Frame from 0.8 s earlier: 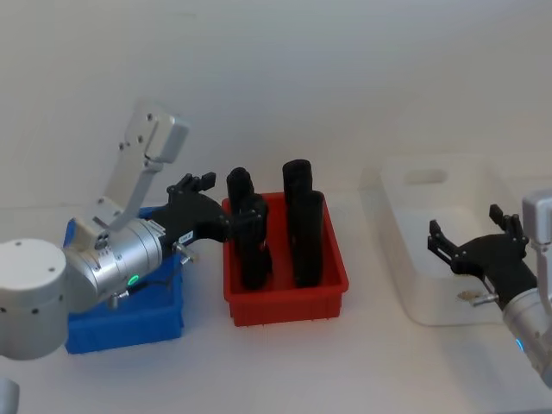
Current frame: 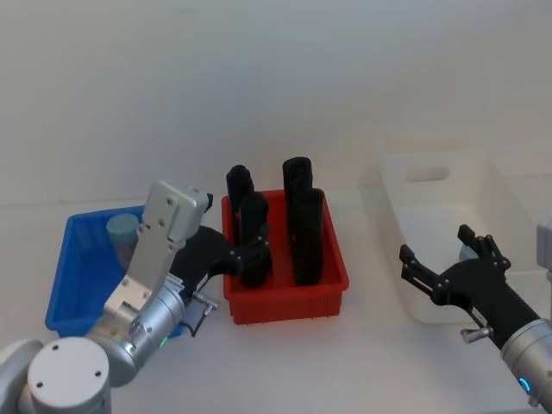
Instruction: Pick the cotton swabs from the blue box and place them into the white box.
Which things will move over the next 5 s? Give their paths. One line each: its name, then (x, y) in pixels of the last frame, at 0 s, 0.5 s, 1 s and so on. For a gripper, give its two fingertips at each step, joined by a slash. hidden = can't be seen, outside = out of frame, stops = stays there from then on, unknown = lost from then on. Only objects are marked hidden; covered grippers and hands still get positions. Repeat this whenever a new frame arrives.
robot's right gripper: (404, 250)/(460, 230) (404, 250)/(460, 230) (404, 250)/(460, 230) (404, 250)/(460, 230) (403, 250)/(459, 230) (395, 248)/(448, 226) (378, 243)/(426, 219) (348, 239)/(391, 213) (324, 238)/(363, 211) (304, 237)/(340, 209) (291, 234)/(325, 205)

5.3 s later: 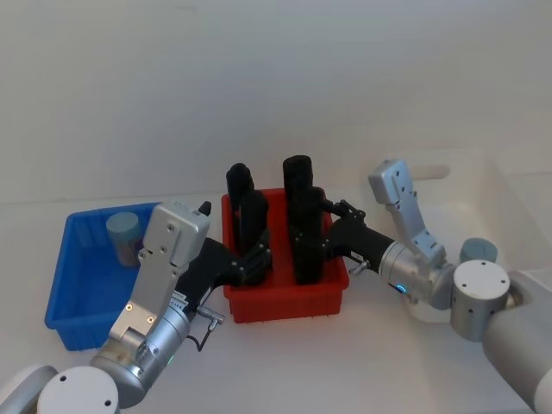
black rolled fabric bundle: (307, 238) (306, 235) (309, 215) (320, 194) (353, 172) (411, 167) (452, 192) (461, 247) (478, 286) (479, 291) (479, 291)
robot's right gripper: (291, 229)/(321, 204) (295, 221)/(312, 205) (300, 196)/(316, 184) (314, 173)/(329, 163) (351, 148)/(368, 139) (417, 144)/(437, 137) (454, 166)/(475, 160) (441, 187)/(481, 175) (435, 193)/(487, 177) stops

